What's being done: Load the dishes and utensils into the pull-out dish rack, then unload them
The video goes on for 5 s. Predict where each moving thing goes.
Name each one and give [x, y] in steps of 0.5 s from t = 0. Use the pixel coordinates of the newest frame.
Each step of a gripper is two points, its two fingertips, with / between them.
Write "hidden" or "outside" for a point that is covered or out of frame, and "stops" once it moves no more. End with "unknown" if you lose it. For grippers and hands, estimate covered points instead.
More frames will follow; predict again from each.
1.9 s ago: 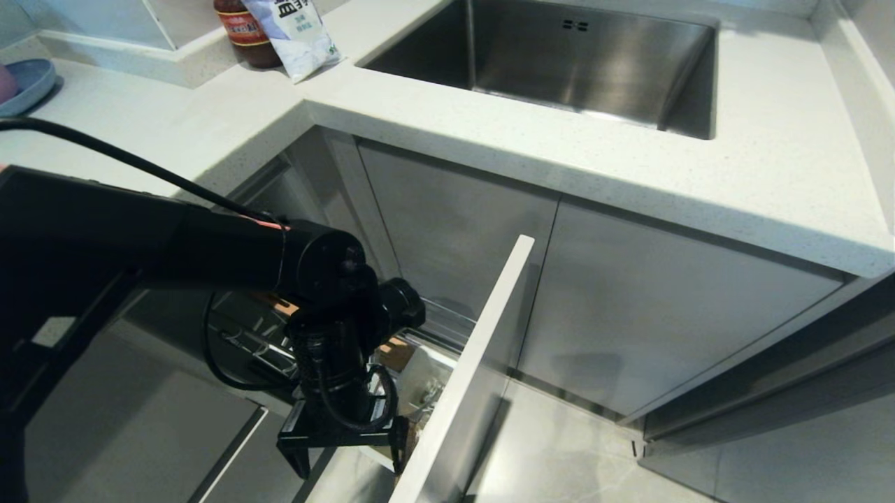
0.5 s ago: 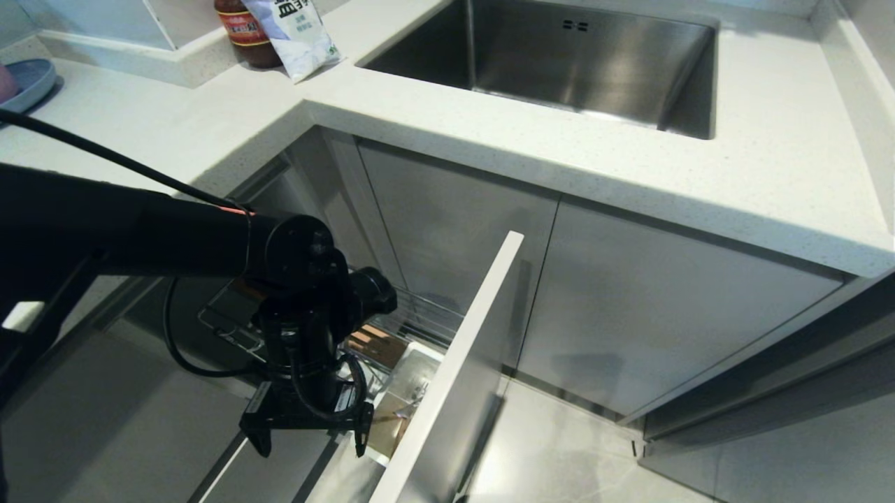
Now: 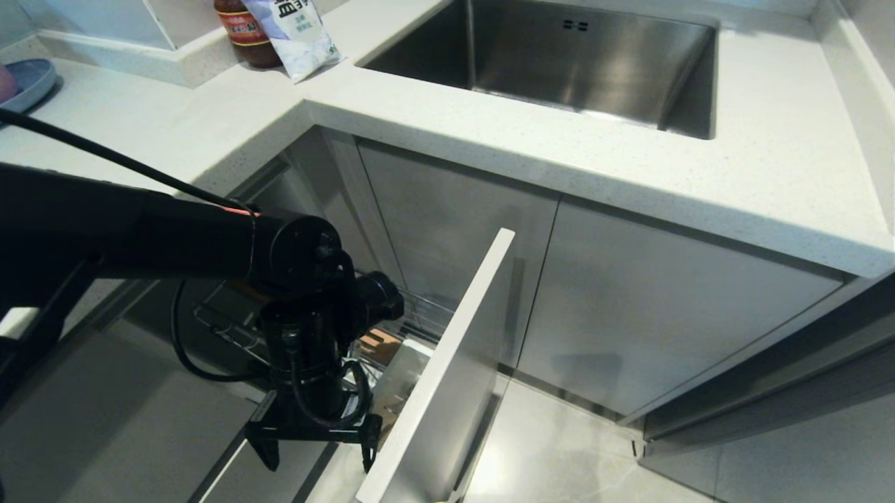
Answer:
robot's left gripper: [278, 464]/[369, 471] [290, 465]/[378, 471] [276, 469]/[366, 478] [252, 460]/[346, 472] [232, 450]/[328, 464] [226, 444]/[326, 456] [222, 447]/[326, 460] [213, 440]/[321, 451] [271, 429]/[368, 430] [298, 446]/[387, 443] [299, 464]/[389, 464]

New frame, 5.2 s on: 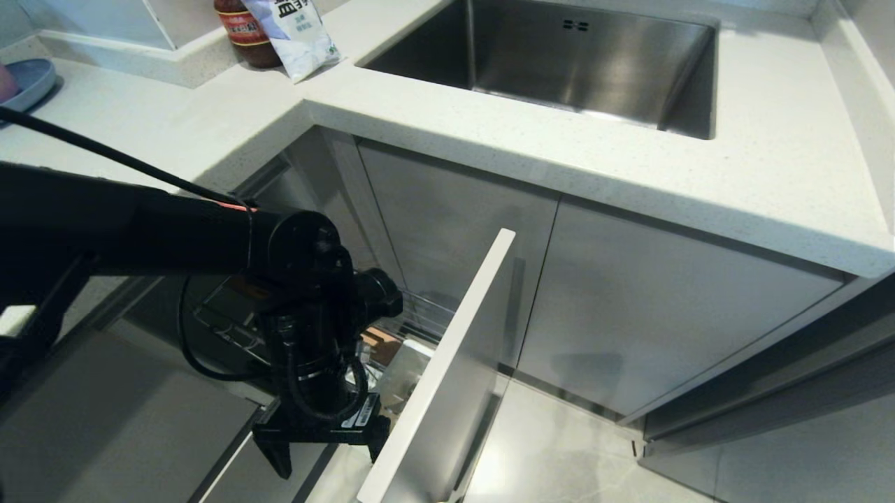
pair of wooden chopsticks: [368, 426] [368, 426] [368, 428] [371, 439] [371, 446] [368, 444] [364, 441] [354, 439] [341, 434] [329, 428] [313, 424]
robot's left gripper: [291, 473]/[381, 478] [290, 476]/[379, 484] [277, 470]/[365, 480] [278, 472]/[364, 482] [282, 472]/[367, 481] [302, 475]/[350, 480] [331, 480]/[338, 480] [319, 484]/[326, 484] [300, 485]/[307, 486] [289, 482]/[297, 484] [271, 492]/[280, 494]

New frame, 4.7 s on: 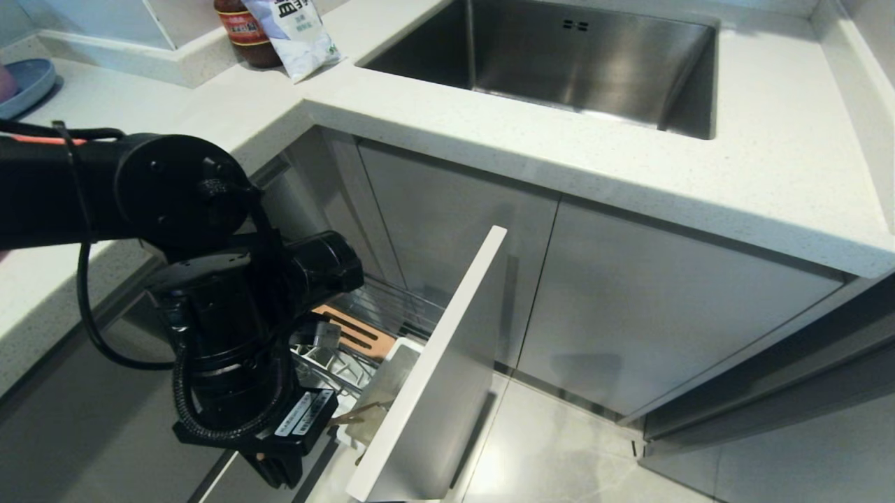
pair of wooden chopsticks: [323, 425] [305, 423] [294, 421] [267, 398] [205, 338] [135, 268] [74, 203] [18, 140] hidden hidden hidden
robot's left gripper: [285, 482]/[293, 483] [267, 493]/[275, 495] [242, 501]/outside [205, 495]/[213, 498] [160, 446]/[168, 448] [70, 385]/[76, 387] outside outside outside outside outside

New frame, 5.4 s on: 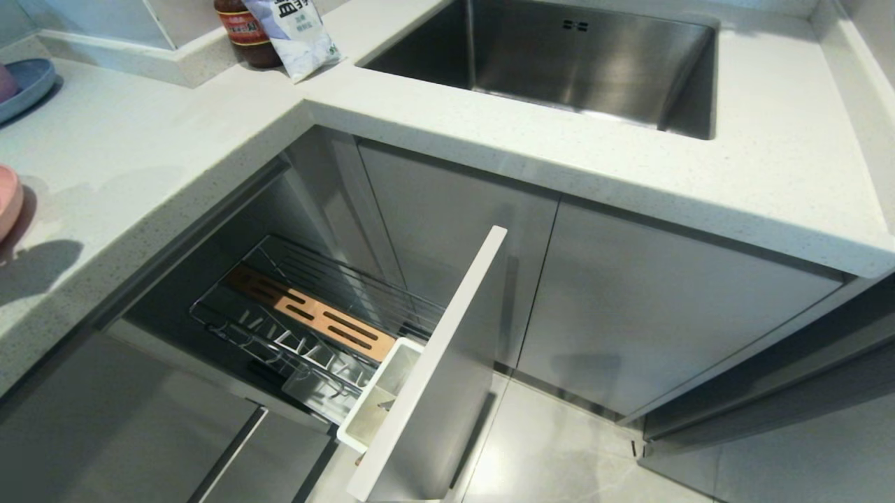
robot's left gripper: outside outside outside outside outside outside outside outside [227, 197]/[228, 196] [318, 326]/[320, 325] [348, 374]/[391, 351]

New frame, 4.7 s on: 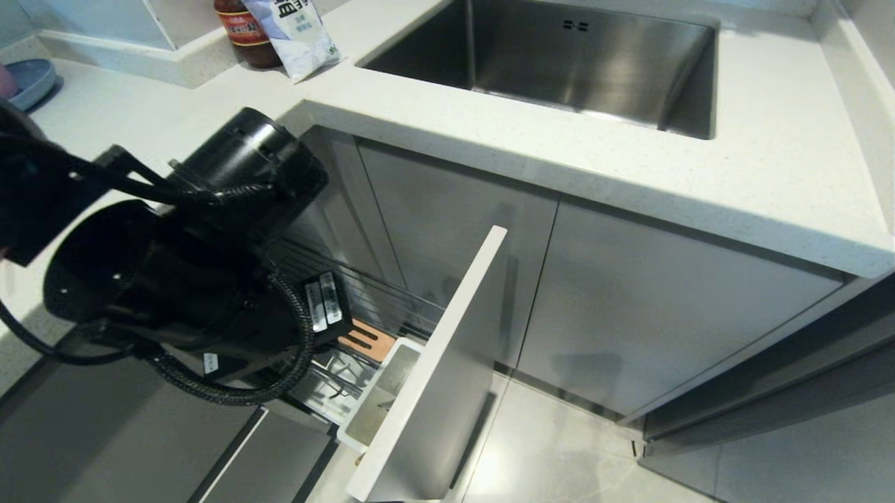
robot's left gripper: [328, 343]/[334, 341] [346, 382]/[399, 352] [341, 424]/[409, 371] [347, 433]/[412, 375] [354, 440]/[417, 379] [372, 434]/[430, 374] [376, 431]/[431, 371] [381, 429]/[435, 372] [382, 428]/[437, 371] [395, 416]/[426, 384] [410, 401]/[412, 399]

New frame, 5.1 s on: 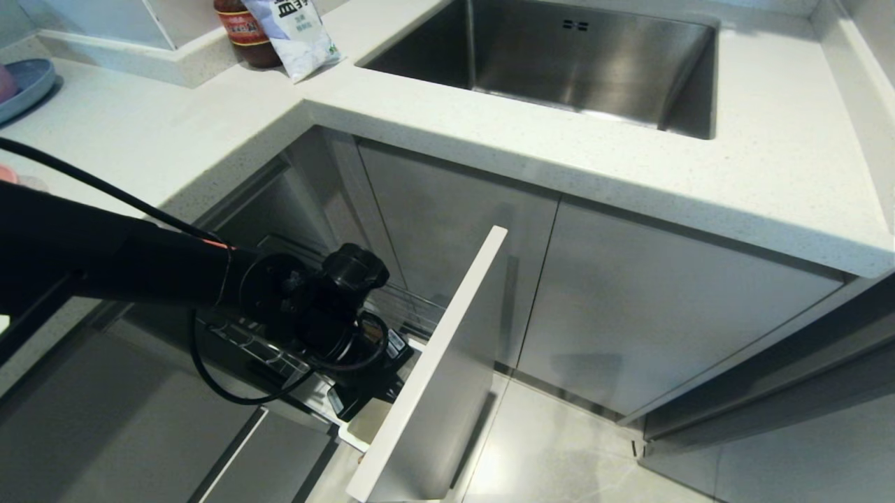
metal fork: [400, 401] [402, 387] [404, 373] [404, 363] [399, 361] [388, 365] [349, 368] [294, 292] [201, 148] [76, 59] [3, 42]
robot's left gripper: [410, 401]/[412, 399] [405, 385]/[407, 383] [397, 363]/[399, 361] [387, 347]/[390, 345] [376, 334]/[378, 332] [358, 371]/[361, 368] [334, 378]/[337, 375] [282, 298]/[284, 295] [141, 140]/[142, 136] outside outside

